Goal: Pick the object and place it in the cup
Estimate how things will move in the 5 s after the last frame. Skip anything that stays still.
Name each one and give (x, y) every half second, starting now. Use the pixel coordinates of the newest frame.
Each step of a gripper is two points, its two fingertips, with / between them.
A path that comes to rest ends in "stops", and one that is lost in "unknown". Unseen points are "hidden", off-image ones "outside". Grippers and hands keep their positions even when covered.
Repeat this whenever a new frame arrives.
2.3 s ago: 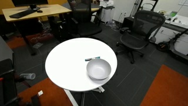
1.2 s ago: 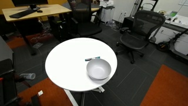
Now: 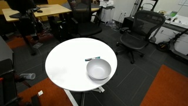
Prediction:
gripper: (37, 39)/(37, 30) (52, 40)/(51, 32) (65, 42)/(64, 35) (78, 46)/(76, 39) (84, 49)/(81, 43) (87, 52)/(84, 45) (88, 55)/(85, 49) (90, 57)/(88, 50) (92, 58)/(90, 51) (94, 60)/(92, 53) (95, 60)/(93, 55)

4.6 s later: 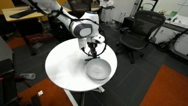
teal marker: (93, 59) (93, 59) (93, 58) (93, 56) (95, 51) (97, 50) (99, 54) (99, 60) (99, 68) (98, 72) (98, 72)
gripper: (94, 60)/(92, 53) (94, 60)/(93, 55) (94, 59)/(94, 58) (95, 57)/(95, 56) (97, 52)/(96, 50) (99, 51)/(99, 50) (101, 56)/(101, 54) (101, 62)/(101, 60) (100, 65)/(100, 60) (101, 64)/(101, 55) (97, 59)/(97, 49)

